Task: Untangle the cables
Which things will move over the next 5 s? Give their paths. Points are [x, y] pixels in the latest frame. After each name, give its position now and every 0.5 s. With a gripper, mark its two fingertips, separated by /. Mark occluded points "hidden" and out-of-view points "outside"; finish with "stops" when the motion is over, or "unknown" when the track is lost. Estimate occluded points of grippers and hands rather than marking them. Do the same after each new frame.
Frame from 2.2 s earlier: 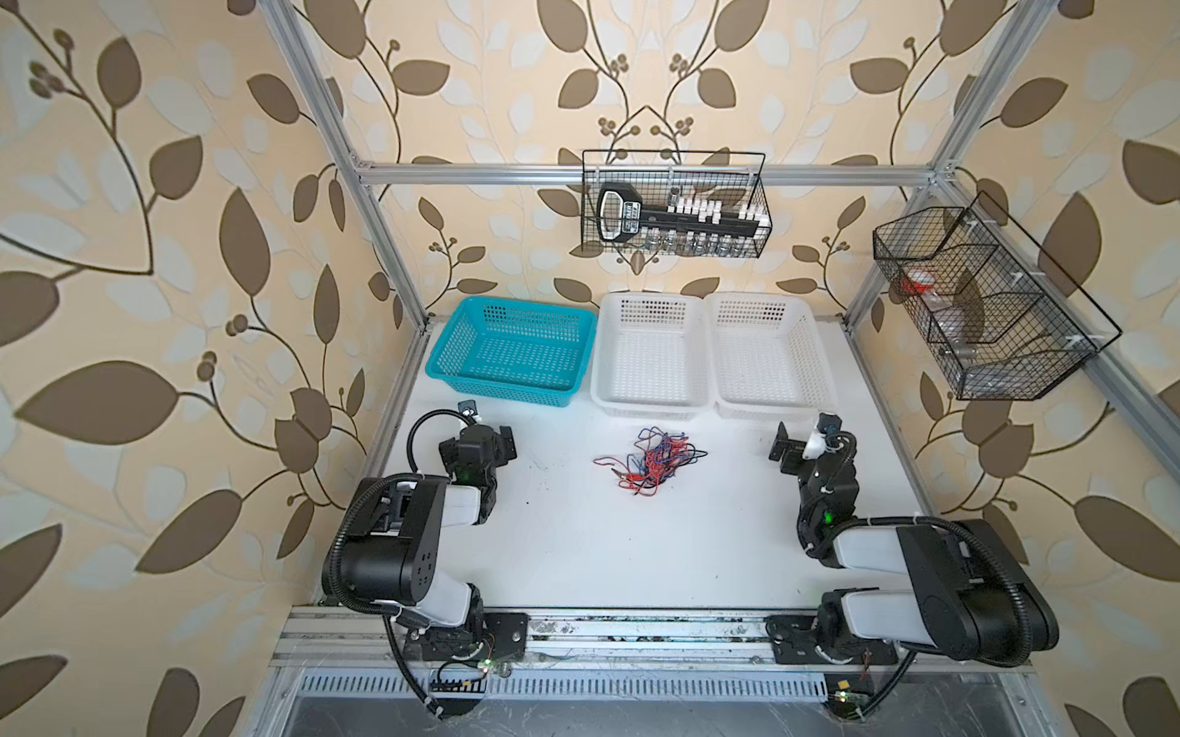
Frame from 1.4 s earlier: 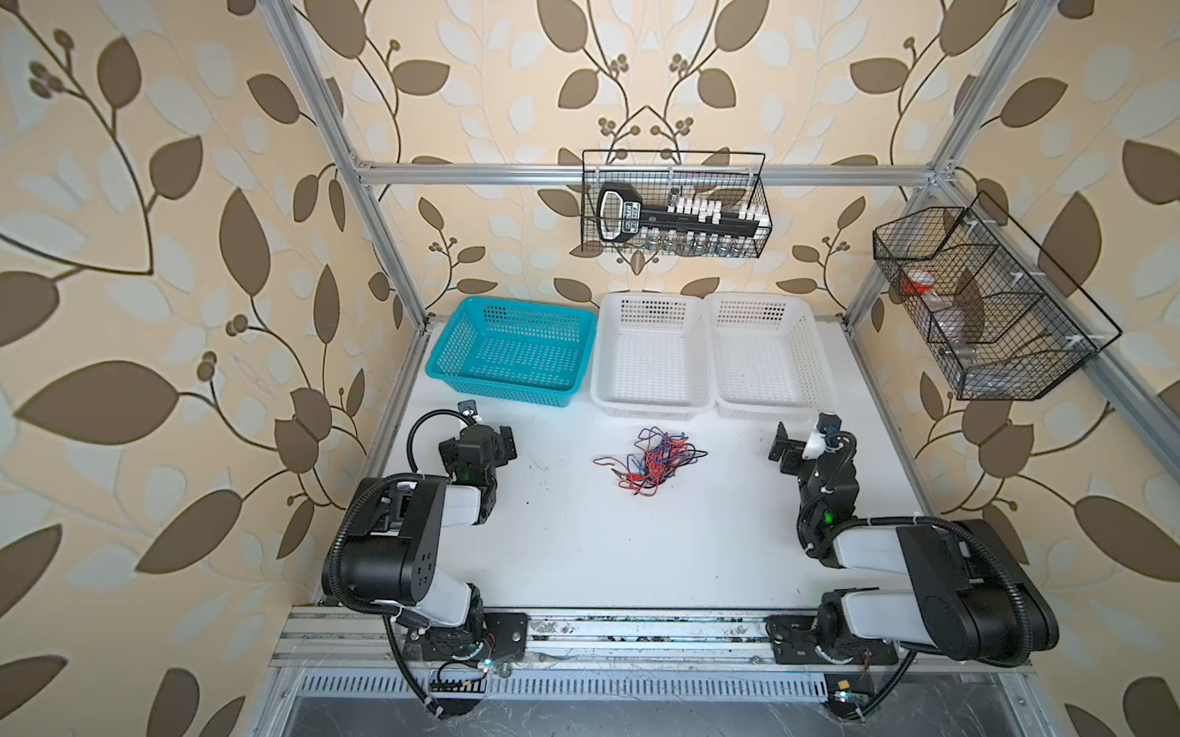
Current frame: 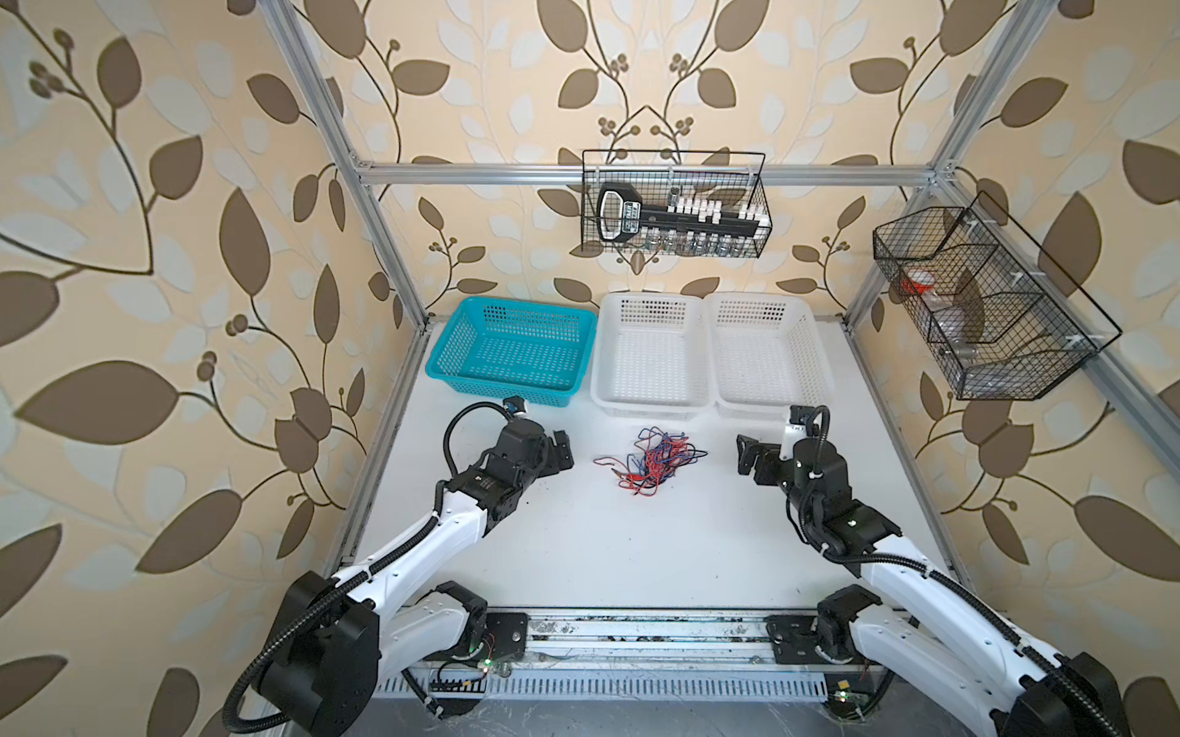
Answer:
left gripper: [566, 437]/[553, 442] [598, 452]/[589, 447] [630, 467]/[625, 452] [642, 470]/[639, 453] [646, 471]/[643, 454] [652, 474]/[651, 454] [658, 473]/[658, 453] [656, 469]/[656, 454] [653, 462]/[653, 456] stops
right gripper: [739, 440]/[758, 448] [727, 454]/[738, 451] [714, 467]/[718, 454] [701, 464]/[702, 448] [699, 467]/[697, 451] [706, 475]/[702, 461] [698, 474]/[694, 462] [695, 467]/[689, 458] [691, 459]/[687, 454] [695, 456]/[692, 450] [710, 453]/[706, 448]

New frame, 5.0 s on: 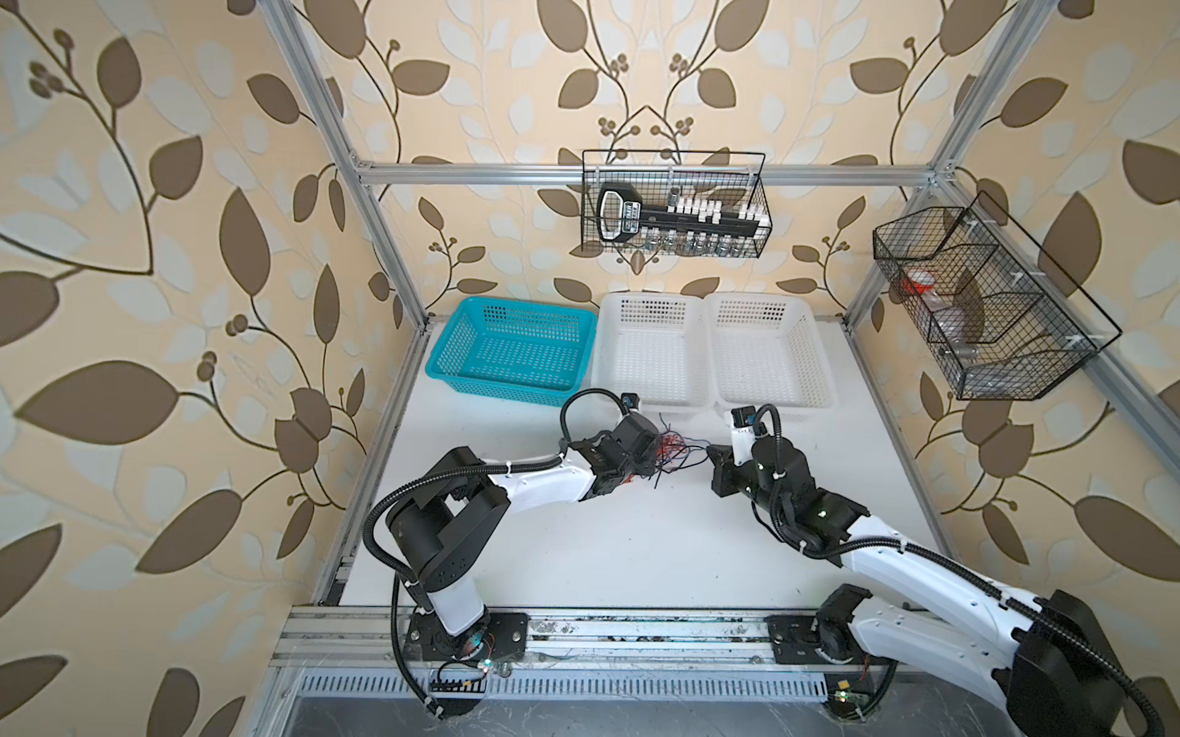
red cable: [643, 459] [625, 457] [607, 462] [607, 462] [607, 462] [608, 462] [616, 462] [625, 462] stops
black cable: [666, 455] [651, 459] [632, 462] [632, 462] [632, 462] [632, 462] [639, 462] [650, 460] [655, 459] stops
blue cable: [656, 446] [645, 446] [629, 451] [629, 451] [629, 451] [634, 449] [647, 447] [660, 445] stops
left gripper: [653, 457]/[653, 451] [638, 457]/[638, 451] [623, 462]/[623, 457] [623, 462]/[623, 457] [623, 462]/[623, 457] [625, 465]/[624, 456] [630, 465]/[627, 451] [634, 465]/[628, 447] [634, 470]/[624, 454] [634, 475]/[621, 460] [633, 476]/[621, 463]
right gripper: [710, 453]/[706, 448] [750, 442]/[747, 435] [723, 462]/[714, 441] [690, 475]/[676, 454] [670, 466]/[658, 450] [666, 449]/[660, 441] [680, 444]/[676, 439] [697, 443]/[693, 438] [696, 438]/[692, 433] stops

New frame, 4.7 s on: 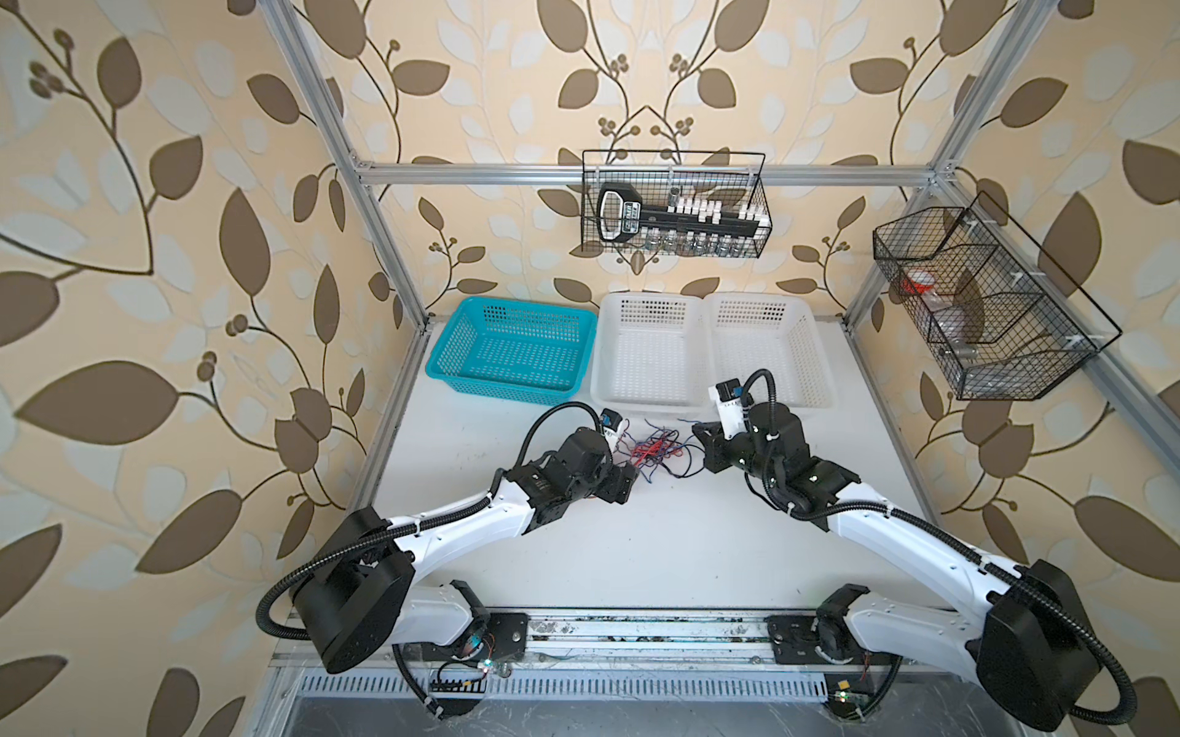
black cable: [662, 457] [664, 461] [666, 466] [670, 462] [675, 463] [659, 467] [655, 468] [650, 470] stops
blue cable: [664, 440] [666, 439] [667, 439] [684, 435] [693, 434] [667, 440] [661, 439] [657, 435] [656, 435] [660, 434] [677, 432]
left gripper: [634, 477]/[619, 462] [632, 475]/[621, 463] [631, 474]/[623, 464] [622, 468]/[619, 464] [617, 464]/[613, 461] [611, 464]/[607, 461] [618, 466]/[611, 453] [629, 466]/[622, 450] [640, 469]/[633, 452] [638, 464]/[634, 454] [630, 461]/[628, 455]
right gripper: [695, 431]/[691, 426] [696, 430]/[692, 425] [697, 429]/[693, 424] [731, 422]/[728, 417] [746, 425]/[743, 420] [703, 435]/[699, 430] [689, 433]/[685, 428] [683, 423]/[679, 418] [680, 421]/[676, 415] [683, 419]/[679, 413] [712, 415]/[709, 409]

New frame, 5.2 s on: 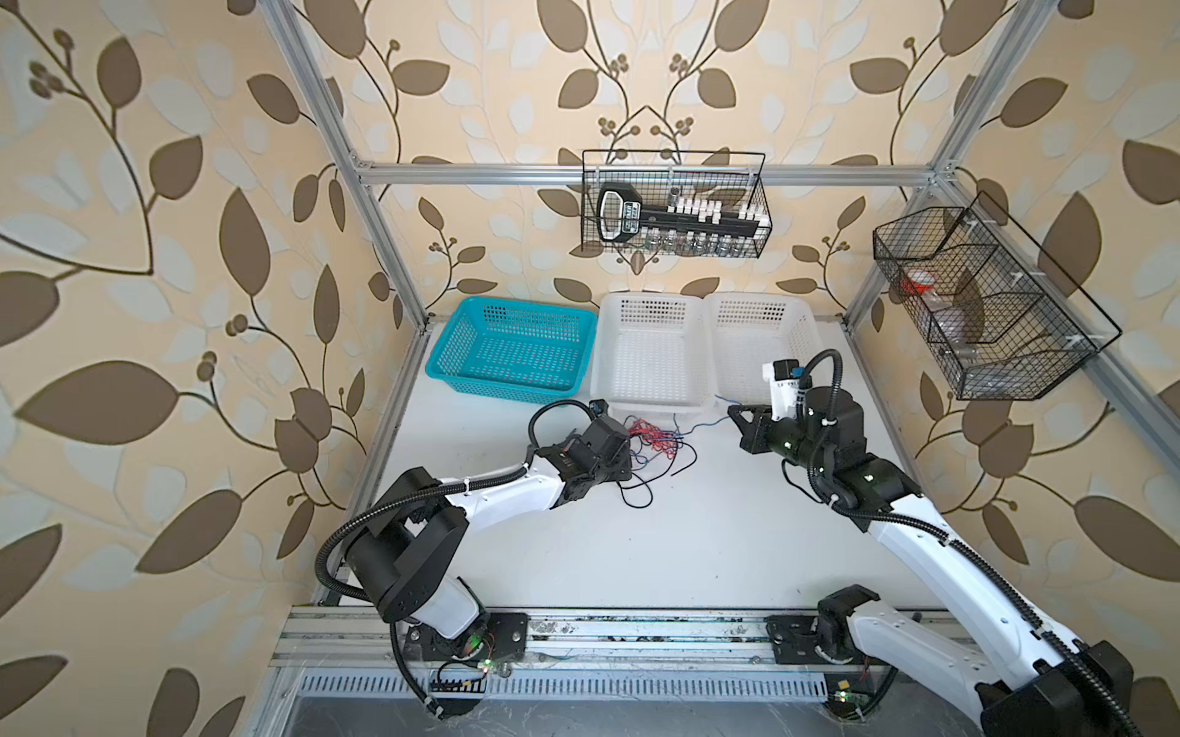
red cable: [638, 440] [647, 440] [642, 446] [636, 448] [632, 450] [631, 450] [634, 457] [643, 464] [647, 463] stops
black cable: [640, 472] [623, 472] [623, 482] [624, 489] [625, 491] [628, 493] [651, 505] [667, 499] [671, 497] stops
blue cable: [688, 431] [697, 437] [667, 443] [661, 439] [660, 437] [658, 436] [651, 433] [655, 427] stops
left gripper: [627, 461]/[625, 455] [607, 461]/[605, 455] [614, 462]/[611, 452] [635, 460]/[628, 442] [653, 469]/[641, 453] [653, 466]/[644, 453] [655, 459]/[651, 453] [662, 439]/[658, 433] [666, 435]/[662, 429] stops
right gripper: [730, 413]/[726, 407] [741, 418]/[737, 413] [699, 428]/[695, 423] [686, 423]/[683, 417] [681, 416]/[678, 410] [680, 421]/[676, 415] [701, 437]/[686, 416] [697, 464]/[682, 444] [691, 464]/[678, 446] [684, 463]/[674, 447] [676, 455]/[670, 446]

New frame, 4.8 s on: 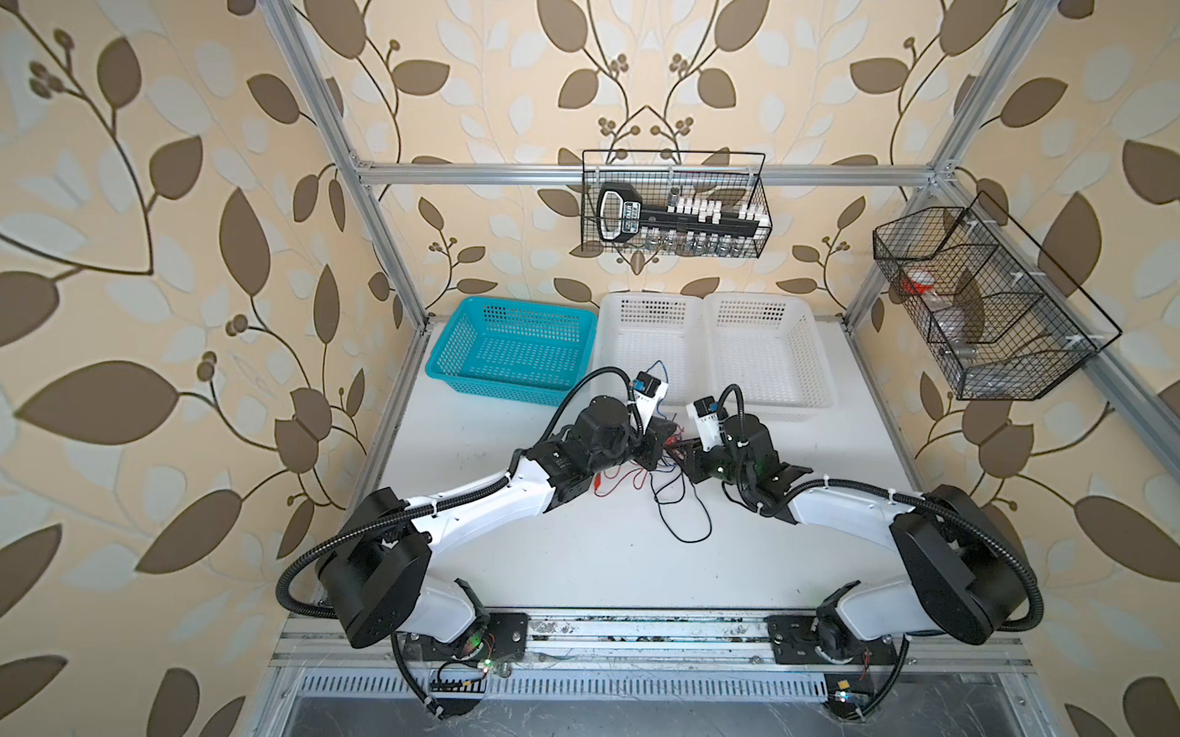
blue cable: [660, 420] [637, 419] [605, 431] [608, 439] [607, 433] [611, 425] [616, 416] [616, 415] [616, 415] [606, 412] [601, 412]
left gripper: [671, 429]/[667, 424] [645, 428]/[641, 422] [596, 439]/[594, 433] [588, 444]/[586, 439] [586, 437]/[584, 431] [594, 424]/[592, 418] [601, 411]/[599, 405] [601, 407]/[599, 402] [601, 407]/[599, 402] [590, 407]/[588, 402] [583, 409]/[581, 404]

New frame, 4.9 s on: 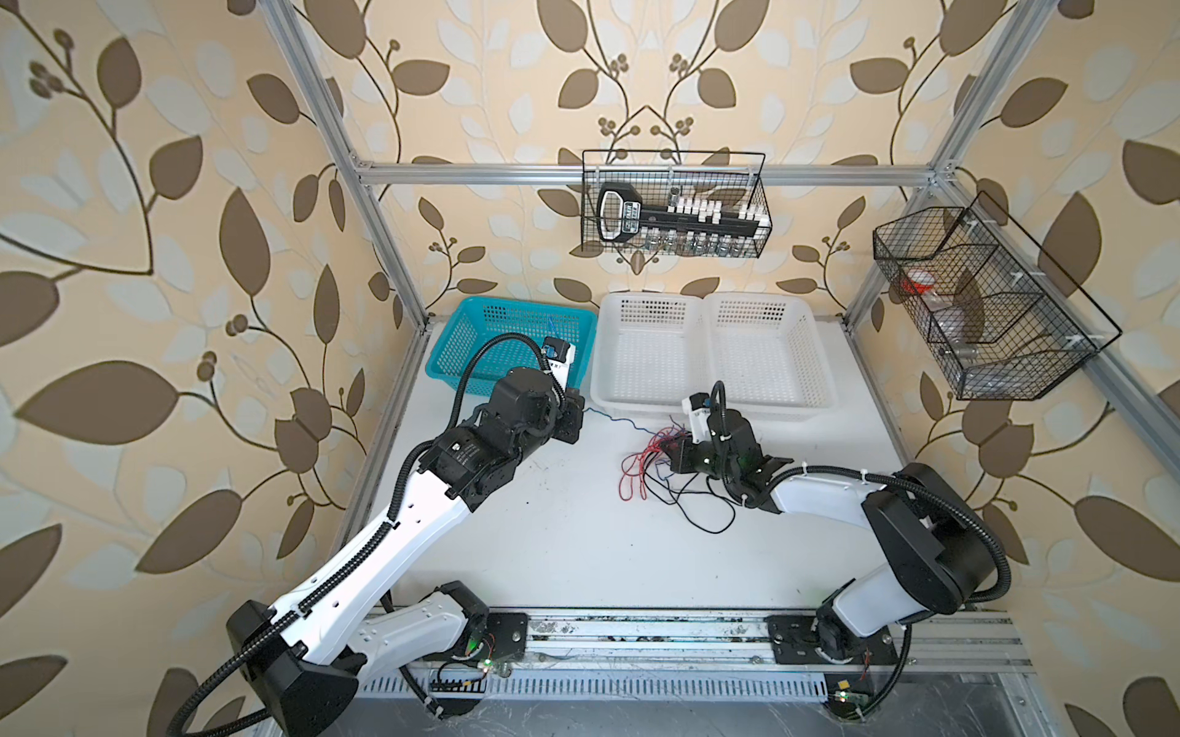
blue cable: [601, 411] [599, 415] [597, 418] [597, 418] [597, 415] [597, 419] [591, 419] [566, 394] [523, 372] stops
left gripper: [583, 409]/[581, 404] [585, 410]/[583, 405] [586, 411]/[584, 406] [585, 412]/[583, 407] [589, 411]/[587, 406] [592, 418]/[590, 412] [588, 420]/[586, 414] [562, 399]/[561, 393] [518, 360]/[515, 356] stops
right gripper: [666, 451]/[662, 446] [663, 447]/[659, 442] [665, 443]/[662, 437] [685, 440]/[681, 431] [680, 455]/[674, 442] [674, 460]/[669, 449] stops

